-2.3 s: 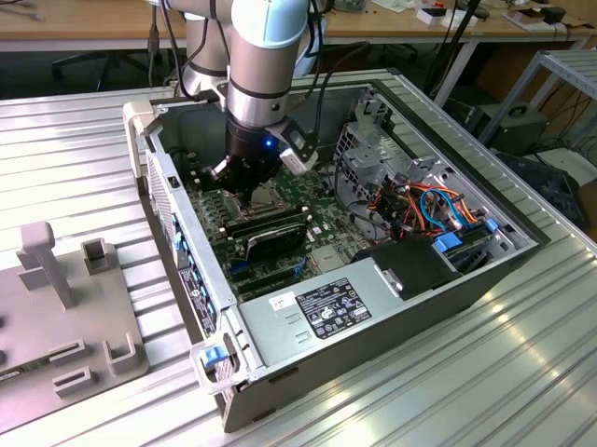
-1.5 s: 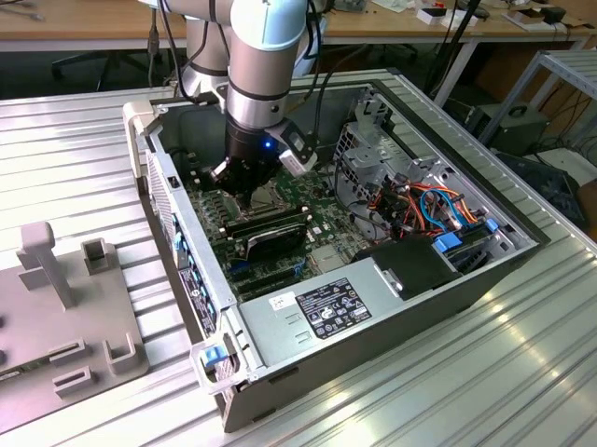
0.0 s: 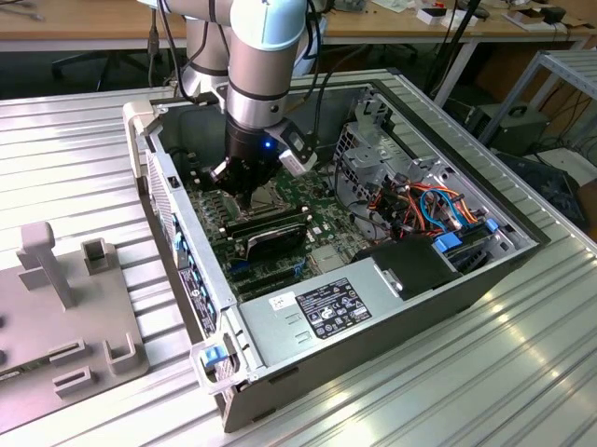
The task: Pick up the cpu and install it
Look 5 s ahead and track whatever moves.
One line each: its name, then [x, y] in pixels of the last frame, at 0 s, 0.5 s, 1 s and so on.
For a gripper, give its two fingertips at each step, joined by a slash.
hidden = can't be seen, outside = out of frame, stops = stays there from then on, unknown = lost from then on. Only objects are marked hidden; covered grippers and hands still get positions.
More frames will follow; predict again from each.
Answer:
gripper: [245, 203]/[244, 203] [245, 203]/[244, 203] [245, 200]/[245, 200] [245, 197]/[245, 197] [246, 192]/[246, 193] [247, 187]/[247, 188] [246, 188]/[246, 188] [241, 189]/[240, 189] [235, 191]/[235, 191] stops

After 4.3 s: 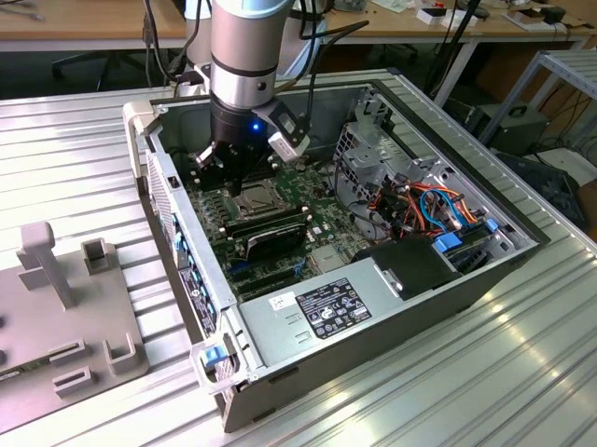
gripper: [235, 191]/[235, 191] [235, 189]/[235, 189] [238, 188]/[238, 188] [248, 186]/[247, 186] [259, 184]/[258, 184] [265, 183]/[264, 183] [270, 182]/[269, 182] [270, 181]/[270, 181] [274, 180]/[274, 180] stops

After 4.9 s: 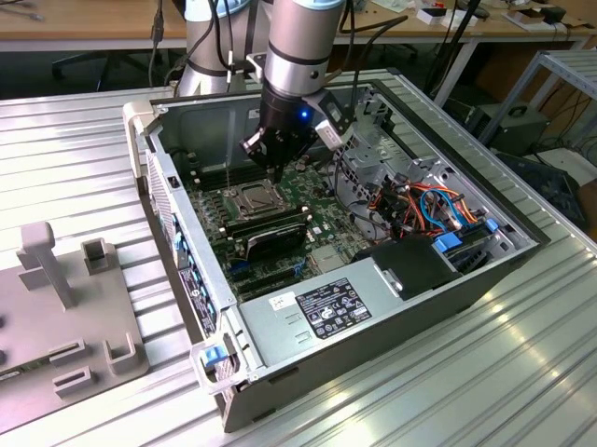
gripper: [275, 178]/[275, 178] [275, 178]/[274, 178] [274, 178]/[274, 178] [274, 178]/[273, 178] [273, 178]/[273, 178] [271, 179]/[271, 179] [269, 179]/[269, 179] [269, 179]/[269, 179] [269, 179]/[269, 179] [267, 180]/[267, 180] [261, 181]/[260, 181]

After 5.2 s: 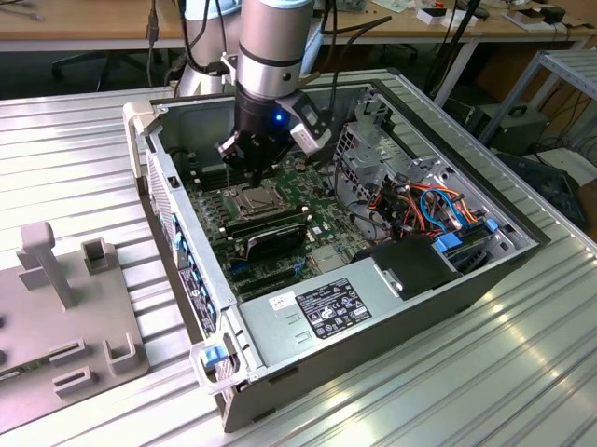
gripper: [256, 182]/[256, 182] [246, 185]/[246, 185] [238, 187]/[237, 187] [236, 187]/[235, 187] [236, 187]/[235, 187] [235, 185]/[235, 185] [235, 185]/[235, 185] [235, 184]/[235, 184] [236, 180]/[235, 180] [235, 179]/[235, 179] [231, 174]/[231, 174]

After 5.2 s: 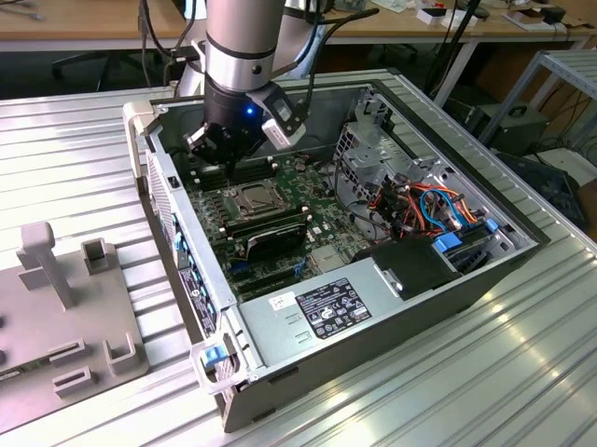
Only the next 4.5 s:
metal CPU socket lever: [228, 177] [228, 177] [228, 177] [228, 177] [230, 176] [239, 178] stops
gripper: [229, 173]/[228, 174] [226, 170]/[225, 170] [224, 167]/[224, 167] [223, 166]/[223, 166] [221, 164]/[221, 164] [238, 160]/[238, 161] [250, 161]/[249, 161] stops

